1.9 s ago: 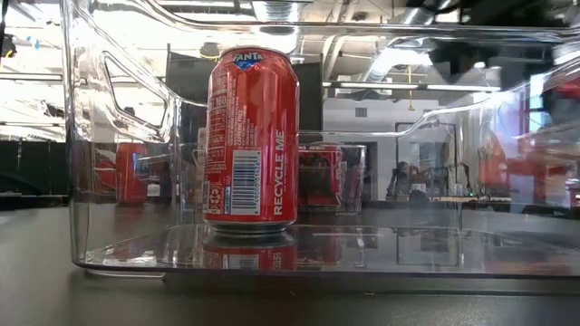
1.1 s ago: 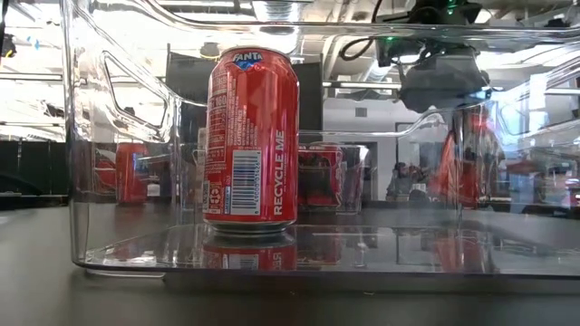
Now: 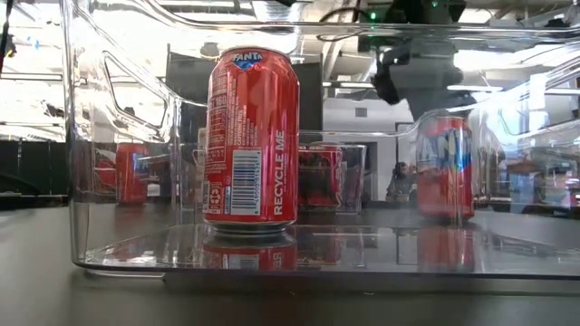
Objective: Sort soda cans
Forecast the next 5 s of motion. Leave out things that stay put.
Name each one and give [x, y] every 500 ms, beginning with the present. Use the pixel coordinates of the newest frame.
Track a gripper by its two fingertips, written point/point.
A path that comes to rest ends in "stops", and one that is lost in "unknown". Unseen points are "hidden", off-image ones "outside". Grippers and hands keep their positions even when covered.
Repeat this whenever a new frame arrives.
red Fanta can: [445, 169] [445, 169] [445, 169] [445, 169] [445, 169] [442, 169] [449, 157] [427, 90] [406, 24] [398, 83] [394, 133]
robot's left gripper: outside outside [386, 62]/[417, 37] [425, 110]/[467, 85] [425, 133]/[467, 112] [432, 142]/[468, 124] [443, 131]/[472, 112] [421, 52]/[449, 28] outside [386, 13]/outside [383, 87]/[433, 52]
robot's right gripper: [427, 130]/[452, 149] [453, 65]/[464, 90] [480, 116]/[486, 121] [486, 156]/[486, 156] [485, 158]/[485, 158] [485, 157]/[485, 158] [484, 157]/[484, 157] [469, 149]/[469, 149] [477, 144]/[477, 144] [498, 130]/[499, 131] [519, 130]/[519, 130]

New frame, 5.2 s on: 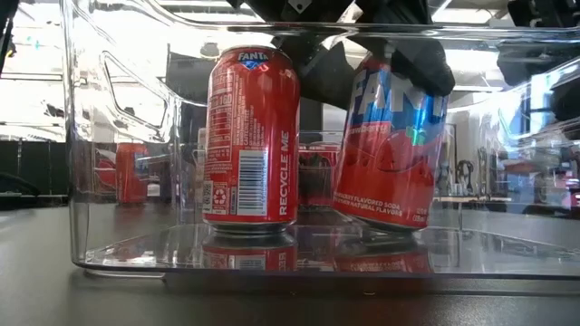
red Fanta can: [391, 142] [386, 142] [380, 142] [380, 142] [369, 142] [346, 141] stops
robot's left gripper: [382, 89]/[437, 52] [370, 99]/[428, 66] [348, 34]/outside [244, 31]/[264, 0] [206, 29]/outside [179, 34]/[209, 20] [159, 52]/[197, 50] [163, 75]/[191, 82] [128, 99]/[161, 107] [120, 125]/[156, 133] [111, 156]/[150, 163]
robot's right gripper: [514, 130]/[514, 130] [492, 84]/[492, 84] outside [458, 57]/[458, 57] [427, 109]/[427, 109] [399, 102]/[399, 102] outside outside/[384, 0] [395, 43]/[395, 50] [390, 59]/[391, 64] [393, 74]/[394, 78]

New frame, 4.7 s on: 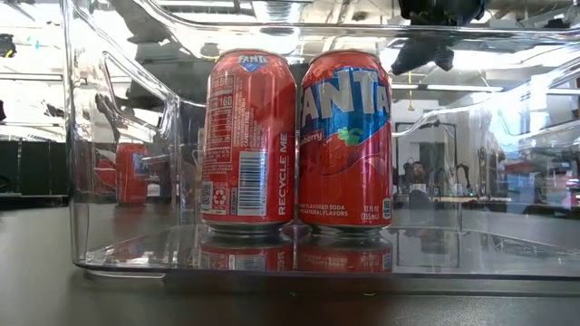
red Fanta can: [132, 174] [132, 174] [133, 167] [148, 82] hidden hidden [207, 0] [209, 26] [208, 65] [226, 90] [266, 114]
robot's left gripper: [118, 142]/[155, 149] [115, 160]/[151, 166] [123, 155]/[151, 158] [129, 75]/[154, 71] [170, 7]/outside outside outside outside [180, 17]/outside [180, 49]/[223, 2] [187, 71]/[235, 16]
robot's right gripper: [394, 67]/[395, 72] [392, 75]/[394, 79] [394, 76]/[396, 80] [393, 78]/[395, 82] [395, 92]/[397, 96] [395, 90]/[397, 94] [394, 42]/[396, 51] outside/[430, 5] outside stops

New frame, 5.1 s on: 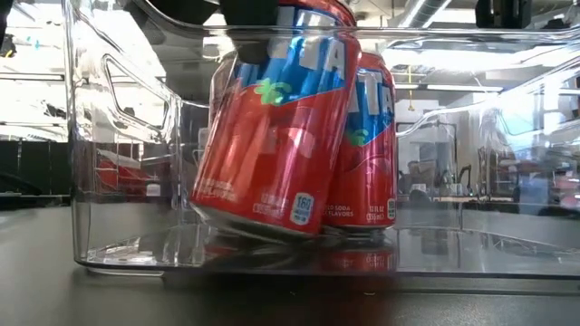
red Fanta can: [275, 119] [258, 122] [251, 123] stops
robot's left gripper: [181, 72]/[226, 22] [103, 6]/outside outside outside outside outside outside outside outside outside outside
robot's right gripper: outside outside outside outside outside outside outside outside/[412, 8] outside/[411, 9] outside/[415, 7] outside/[417, 5]

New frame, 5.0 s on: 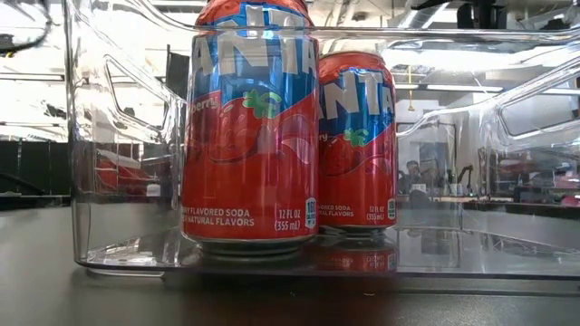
red Fanta can: hidden [0, 129] [74, 136] [148, 143] [207, 149] hidden hidden hidden hidden hidden hidden
robot's left gripper: outside outside [76, 109]/[103, 102] [150, 137]/[179, 128] [176, 141]/[204, 128] [180, 141]/[209, 126] [197, 142]/[238, 115] [226, 104]/[266, 67] [202, 69]/[212, 41] [185, 72]/[181, 48] [214, 116]/[206, 112]
robot's right gripper: outside/[417, 5] outside/[418, 3] [408, 0]/[410, 12] [367, 40]/[371, 50] [359, 78]/[363, 87] [347, 89]/[351, 96] [343, 99]/[346, 105] [345, 92]/[346, 98] [298, 50]/[298, 55] [275, 79]/[281, 99] [254, 94]/[266, 119]

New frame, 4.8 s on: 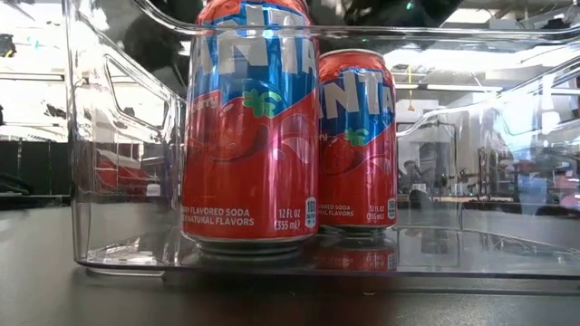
red Fanta can: hidden hidden hidden hidden hidden hidden hidden hidden [387, 110] [386, 117] [390, 123]
robot's left gripper: [197, 104]/[188, 98] [231, 121]/[224, 118] [233, 121]/[229, 117] [238, 117]/[236, 111] [234, 48]/[233, 34] [219, 25]/[216, 11] [214, 4]/outside outside outside [143, 16]/outside [137, 2]/outside
robot's right gripper: [267, 86]/[278, 109] [242, 107]/[256, 128] [250, 130]/[262, 149] [250, 130]/[260, 146] [283, 29]/[296, 51] outside outside outside/[396, 13] [372, 10]/[377, 71] outside/[372, 73] outside/[385, 61]

